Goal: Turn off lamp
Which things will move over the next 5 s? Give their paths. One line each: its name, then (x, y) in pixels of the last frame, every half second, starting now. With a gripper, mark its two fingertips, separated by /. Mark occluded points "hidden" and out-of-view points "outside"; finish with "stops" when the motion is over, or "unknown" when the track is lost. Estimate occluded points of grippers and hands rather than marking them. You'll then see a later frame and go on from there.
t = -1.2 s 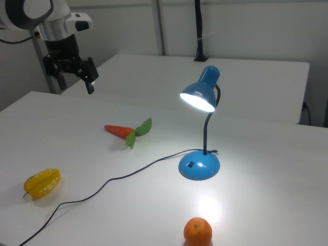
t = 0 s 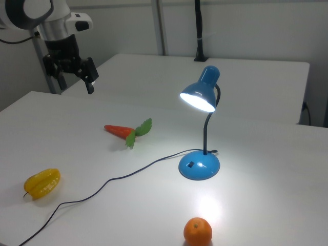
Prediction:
gripper: (95, 93)/(71, 90) (92, 96)/(76, 94) (85, 94)/(84, 94) (88, 94)/(88, 93) (118, 95)/(118, 95) (149, 111)/(149, 111) (162, 131)/(162, 131) (184, 147)/(184, 147) (193, 155)/(193, 155) (196, 161)/(196, 161) (197, 166)/(197, 166)

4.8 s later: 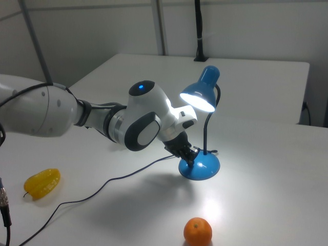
gripper: (197, 164)/(197, 164) (197, 166)/(197, 166) (197, 167)/(197, 167) (197, 167)/(197, 167) (195, 172)/(195, 172) (181, 165)/(181, 165) (149, 136)/(149, 136) (121, 105)/(114, 103) (97, 93)/(76, 86) (84, 93)/(62, 89) (98, 94)/(73, 92)

